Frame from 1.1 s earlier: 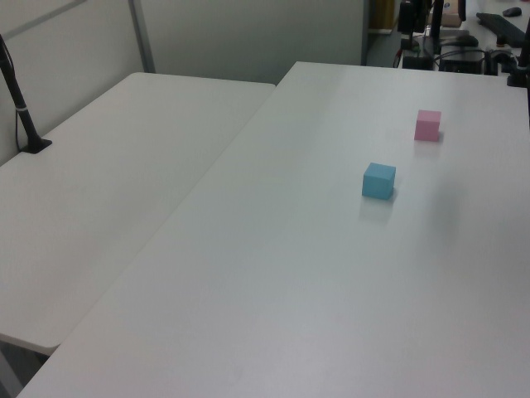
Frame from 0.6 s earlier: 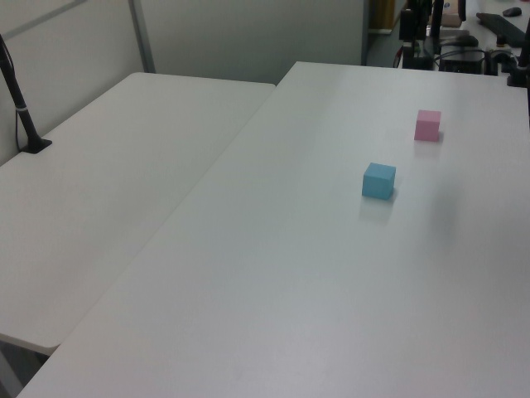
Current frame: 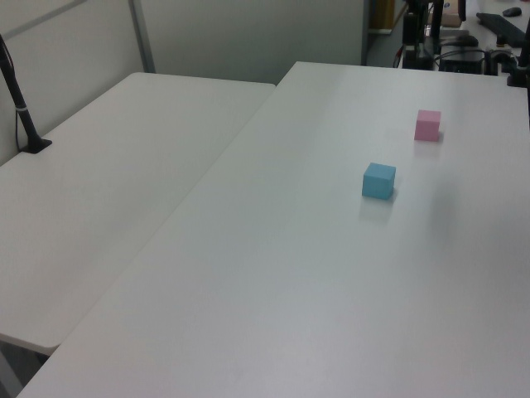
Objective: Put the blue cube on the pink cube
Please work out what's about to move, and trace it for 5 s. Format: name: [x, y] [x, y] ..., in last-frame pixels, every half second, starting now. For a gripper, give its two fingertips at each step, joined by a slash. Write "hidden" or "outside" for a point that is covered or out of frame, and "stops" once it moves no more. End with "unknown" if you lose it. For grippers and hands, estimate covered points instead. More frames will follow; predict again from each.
blue cube: [378, 181] [378, 181] [378, 181] [378, 181] [378, 181] [381, 159] [385, 129] [421, 76] [433, 76] [433, 92] [429, 100]
gripper: [419, 44]/[412, 61] [427, 68]/[428, 83] [412, 113]/[405, 128] [395, 143]/[382, 159] [386, 165]/[373, 184] [383, 175]/[372, 189] [389, 126]/[379, 138] [424, 72]/[420, 82] [437, 70]/[433, 79] [437, 88]/[433, 97] [432, 97]/[428, 106]

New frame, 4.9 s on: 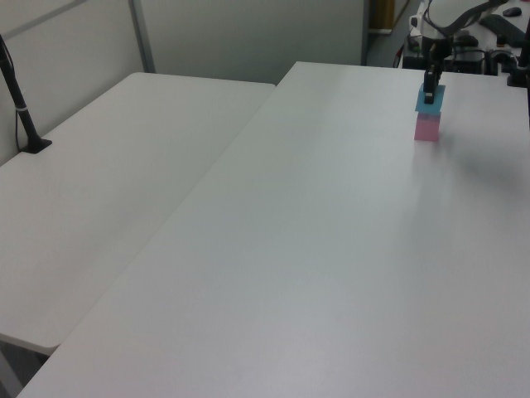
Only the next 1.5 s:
gripper: [433, 95]/[429, 104] [433, 92]/[427, 107] [442, 67]/[433, 80] [448, 34]/[431, 44]

